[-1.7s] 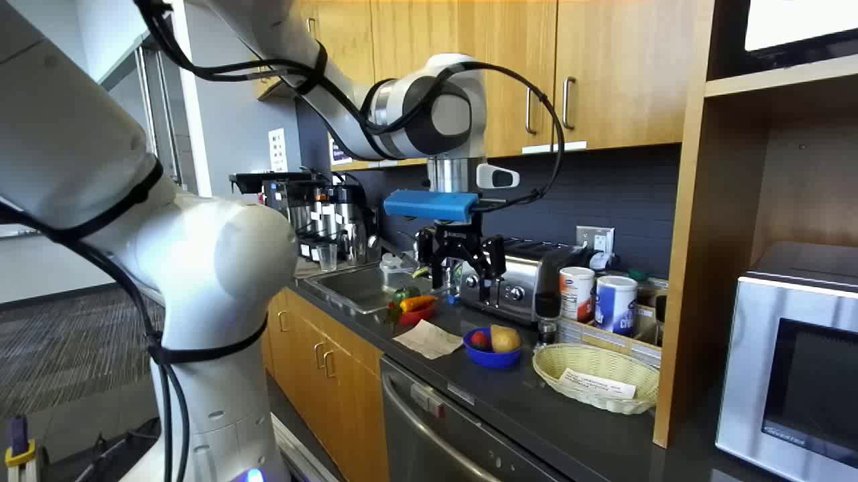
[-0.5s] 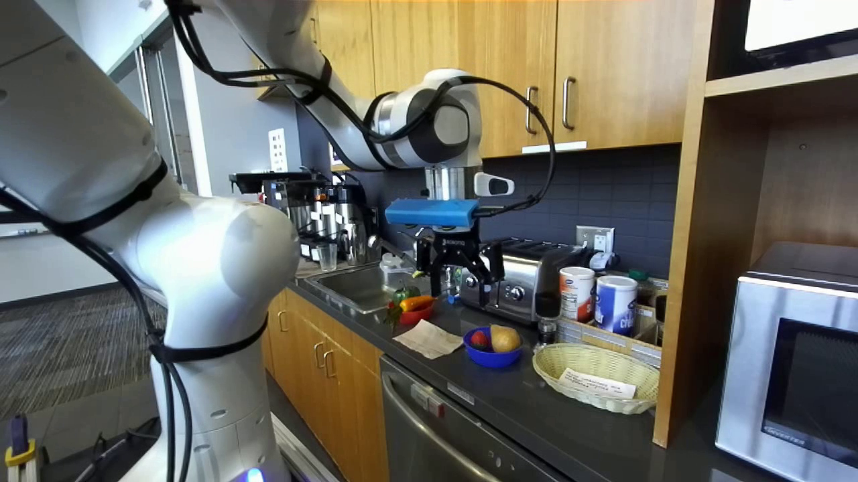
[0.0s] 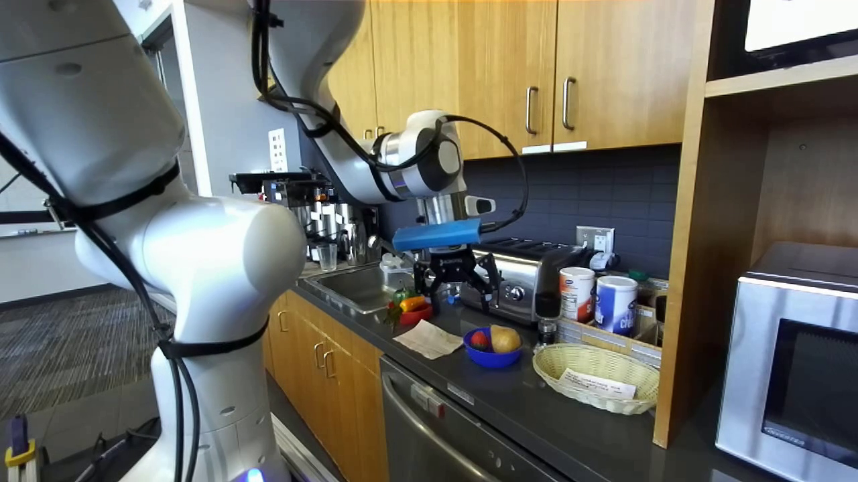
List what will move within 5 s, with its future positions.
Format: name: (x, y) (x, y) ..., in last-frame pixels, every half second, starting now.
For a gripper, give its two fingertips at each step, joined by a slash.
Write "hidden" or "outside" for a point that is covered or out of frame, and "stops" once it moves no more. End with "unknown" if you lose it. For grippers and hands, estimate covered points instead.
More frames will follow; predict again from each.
gripper: (486, 314)/(441, 315) (477, 321)/(433, 330) (459, 324)/(418, 338) (441, 332)/(404, 348) (435, 336)/(398, 353) (432, 333)/(396, 350) (415, 333)/(381, 351) (400, 331)/(368, 349) (390, 322)/(361, 339) (400, 308)/(371, 324) (419, 302)/(389, 316)

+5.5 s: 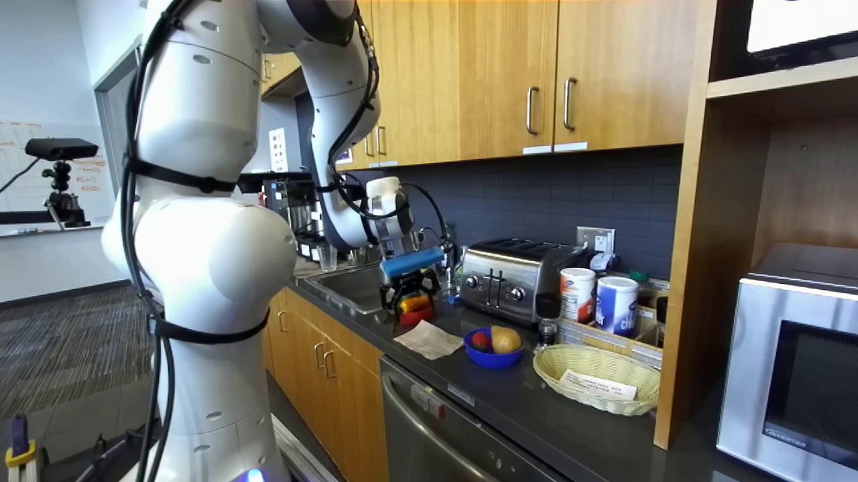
gripper: (432, 309)/(401, 320) (435, 318)/(404, 329) (436, 319)/(407, 331) (445, 324)/(416, 336) (453, 332)/(424, 344) (459, 339)/(431, 350) (453, 341)/(440, 345) (451, 342)/(444, 344) (458, 341)/(435, 349) stops

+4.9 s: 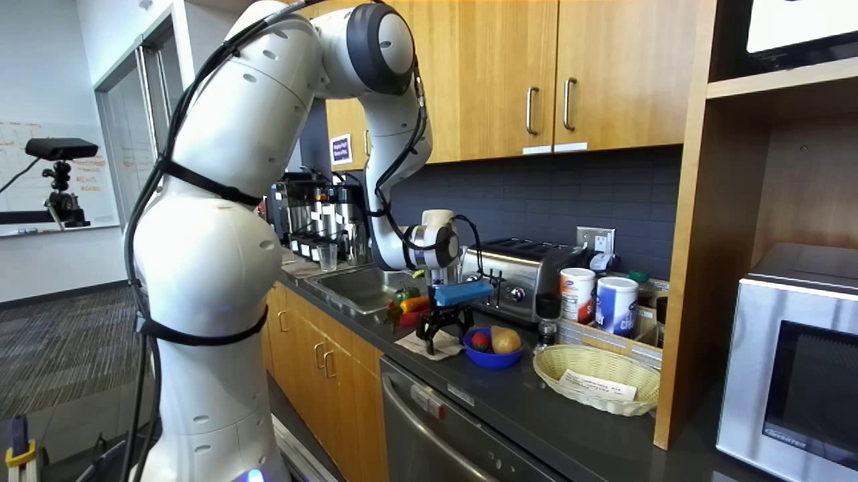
gripper: (462, 344)/(433, 353) (459, 345)/(444, 349) (453, 347)/(453, 347) (453, 347)/(453, 347) (450, 346)/(450, 347) (445, 346)/(445, 347) (439, 348)/(439, 348) (435, 352)/(434, 352) (433, 358)/(432, 358) (432, 360)/(432, 360) (443, 362)/(442, 362)

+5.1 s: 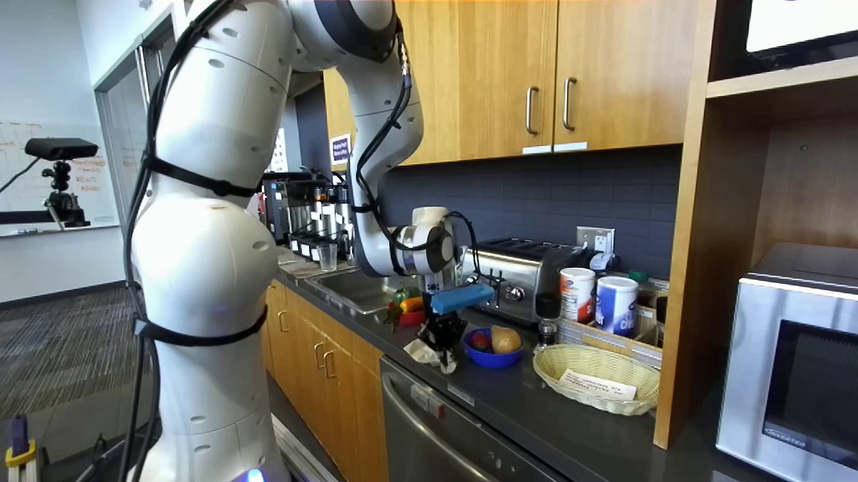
brown paper napkin: (430, 355) (438, 356) (445, 357) (451, 362) (459, 367) (468, 371) (480, 365) (488, 364) (491, 373) (494, 384) (507, 382)
gripper: (447, 363)/(446, 363) (456, 364)/(456, 365) (460, 366)/(460, 366) (471, 374)/(470, 374) (483, 379)/(482, 379) (489, 382)/(489, 382) (503, 374)/(503, 374) (513, 370)/(512, 370) (516, 387)/(515, 387) (517, 398)/(517, 398) (532, 395)/(532, 395)

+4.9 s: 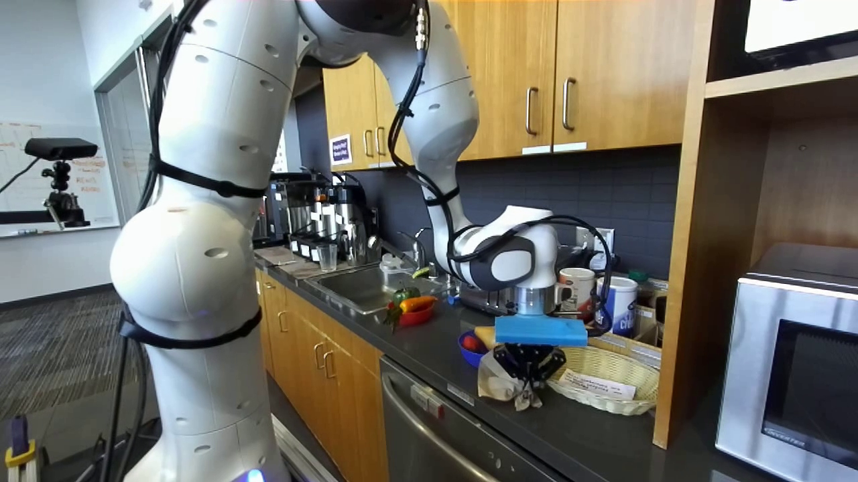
brown paper napkin: (507, 382) (512, 383) (507, 389) (517, 392) (532, 393) (540, 395) (531, 396) (514, 396) (505, 388) (495, 380) (492, 375)
gripper: (530, 395)/(530, 395) (538, 398)/(537, 398) (530, 408)/(529, 407) (543, 408)/(542, 408) (557, 409)/(556, 408) (566, 412)/(566, 412) (558, 414)/(557, 414) (520, 414)/(519, 414) (505, 405)/(504, 404) (491, 395)/(490, 395) (481, 390)/(480, 390)

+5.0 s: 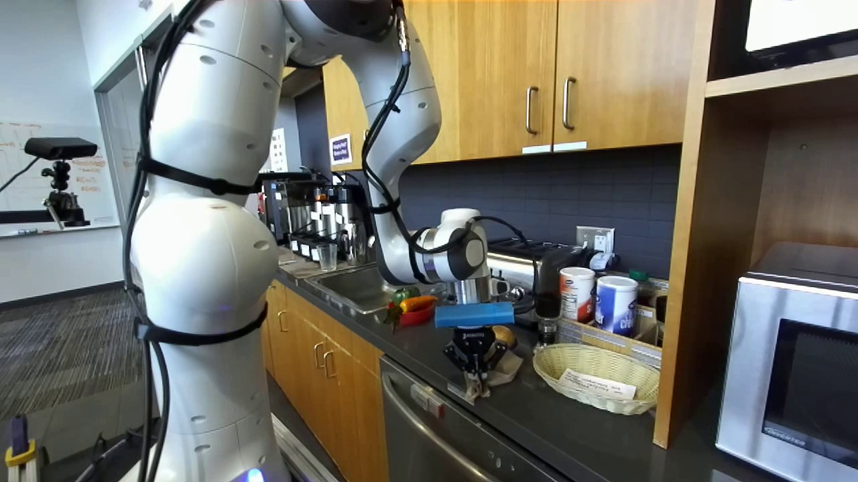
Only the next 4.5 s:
brown paper napkin: (492, 375) (485, 369) (472, 369) (456, 371) (440, 372) (431, 376) (422, 372) (417, 366) (412, 358) (406, 353)
gripper: (481, 390)/(480, 390) (470, 385)/(469, 385) (457, 382)/(457, 382) (448, 381)/(448, 381) (429, 390)/(428, 390) (421, 395)/(420, 395) (411, 390)/(411, 390) (406, 387)/(406, 387) (402, 376)/(402, 377) (403, 370)/(402, 370)

